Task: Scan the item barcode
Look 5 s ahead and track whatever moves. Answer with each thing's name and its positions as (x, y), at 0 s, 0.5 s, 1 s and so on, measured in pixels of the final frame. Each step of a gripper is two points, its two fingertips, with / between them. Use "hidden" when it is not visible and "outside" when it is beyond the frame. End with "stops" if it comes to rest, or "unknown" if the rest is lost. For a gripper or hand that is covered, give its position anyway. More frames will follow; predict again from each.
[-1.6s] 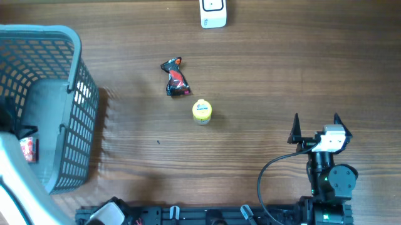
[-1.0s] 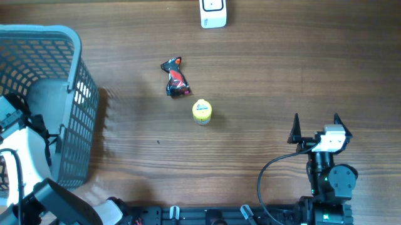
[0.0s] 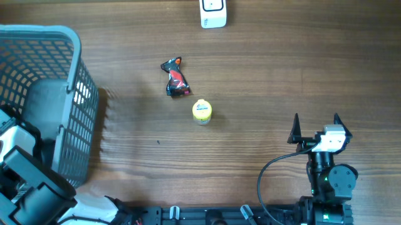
small red and white packet: hidden hidden hidden hidden (123, 51) hidden hidden (170, 105) stops
robot's left gripper: (28, 173)/(25, 149) (30, 163)/(29, 155) (21, 123)/(18, 111) (26, 64)/(22, 54) (150, 65)/(157, 57) (163, 101)/(174, 95) (159, 109)/(184, 96) (126, 39)/(162, 20) outside (27, 108)/(25, 73) (24, 111)/(38, 80)

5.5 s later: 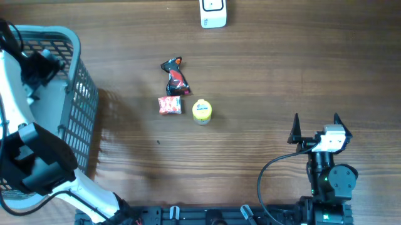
robot's left gripper: (41, 97)/(64, 73) (62, 117)/(81, 93) (65, 116)/(82, 92) (58, 110)/(75, 85) (66, 98)/(85, 74) (68, 99)/(88, 76) (72, 105)/(93, 84) (72, 108)/(93, 90) (71, 112)/(94, 93) (68, 115)/(91, 95) (74, 117)/(93, 99)

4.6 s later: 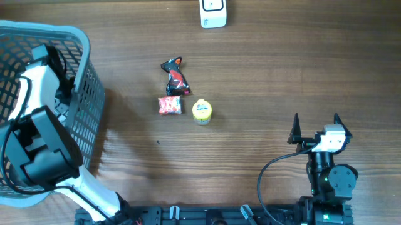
tin can with pull tab: hidden hidden hidden hidden hidden hidden (75, 56) (96, 60) (129, 69) (157, 77) (154, 80)
robot's left gripper: (70, 117)/(92, 97) (75, 116)/(92, 99) (76, 115)/(91, 100) (73, 116)/(89, 101) (55, 101)/(72, 83) (48, 89)/(63, 68) (60, 76)/(72, 55) (101, 58)/(116, 43) (143, 66)/(163, 54) (148, 82)/(166, 72) (144, 86)/(162, 76)

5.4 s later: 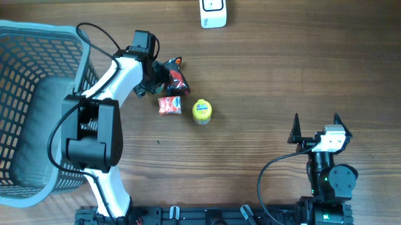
tin can with pull tab: (155, 83) (165, 81) hidden (185, 84) stops
black and red snack pouch: (176, 77) (186, 77) (206, 77) (210, 77) stops
robot's left gripper: (146, 89)/(163, 79) (167, 84)/(186, 75) (181, 90)/(207, 91) (169, 75)/(198, 75) (139, 67)/(173, 54) (5, 125)/(44, 105) (26, 127)/(67, 104) (24, 129)/(65, 104) (25, 133)/(67, 108) stops
robot's right gripper: (297, 115)/(333, 114) (297, 115)/(333, 114) (297, 115)/(333, 114) (297, 115)/(333, 114) (297, 115)/(333, 114) (292, 112)/(328, 107) (270, 94)/(292, 92) (243, 78)/(262, 82) (200, 119)/(221, 100) (197, 125)/(214, 104) (195, 121)/(207, 106)

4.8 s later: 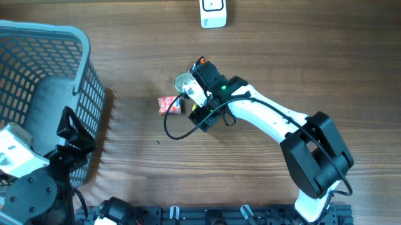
small yellow bottle: (202, 112) (202, 112) (202, 112) (203, 114) (203, 114) (200, 114) (199, 114) (200, 114) (204, 116) (205, 121) (206, 127)
robot's right gripper: (196, 123)/(209, 106) (194, 116)/(206, 106) (198, 110)/(214, 111) (189, 108)/(214, 121) (196, 127)/(218, 111) (197, 130)/(209, 113) (191, 127)/(205, 106) (193, 120)/(201, 108) (199, 117)/(215, 114) (183, 121)/(210, 134) (194, 123)/(222, 121)

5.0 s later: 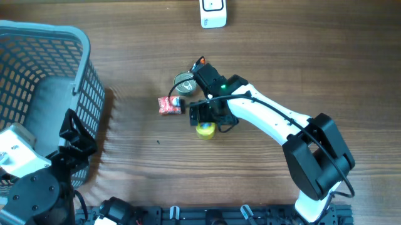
small yellow bottle: (206, 127) (205, 128) (201, 127) (197, 115) (196, 116) (195, 116) hidden hidden hidden hidden (209, 119)
robot's right gripper: (194, 123)/(222, 121) (197, 140)/(212, 119) (204, 142)/(212, 128) (198, 132)/(217, 113) (196, 140)/(208, 115) (190, 133)/(196, 105) (191, 132)/(195, 110) (191, 120)/(195, 106) (197, 120)/(210, 112) (201, 117)/(215, 122) (206, 109)/(220, 129)

